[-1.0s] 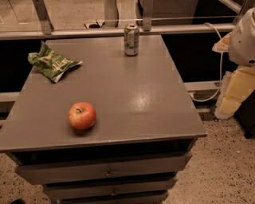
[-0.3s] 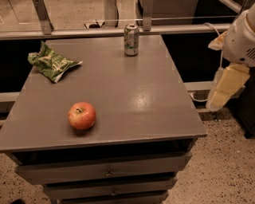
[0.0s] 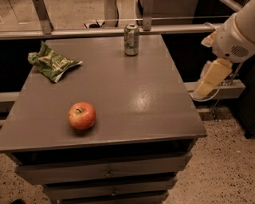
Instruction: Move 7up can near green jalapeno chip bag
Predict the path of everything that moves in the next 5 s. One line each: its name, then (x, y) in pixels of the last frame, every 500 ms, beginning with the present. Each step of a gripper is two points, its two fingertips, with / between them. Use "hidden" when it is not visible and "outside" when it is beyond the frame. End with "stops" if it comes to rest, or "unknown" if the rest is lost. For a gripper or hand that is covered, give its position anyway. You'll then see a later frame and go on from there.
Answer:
7up can: (131, 40) (131, 40) (131, 40) (131, 40) (131, 40) (131, 40) (131, 40) (132, 39) (133, 38) (131, 36) (126, 34)
robot gripper: (195, 96)/(202, 43) (176, 82)/(188, 37) (161, 74)/(178, 35) (149, 68)/(169, 34) (137, 61)/(161, 31) (126, 53)/(153, 28) (120, 45)/(147, 24) (120, 42)/(139, 26) (125, 37)/(132, 30) (123, 33)/(131, 26) (118, 32)/(127, 25)

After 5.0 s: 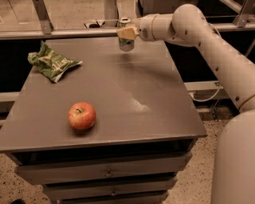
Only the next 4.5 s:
7up can: (126, 34) (117, 35) (95, 41) (83, 51) (75, 62) (70, 63) (68, 62) stops
robot gripper: (118, 32)/(127, 25) (109, 34)/(119, 25) (87, 40)/(97, 28) (74, 52)/(85, 38) (65, 60)/(75, 47) (60, 62)/(70, 49) (58, 63)/(70, 49) (60, 65)/(76, 47) (67, 70)/(89, 41) (86, 62)/(109, 33)

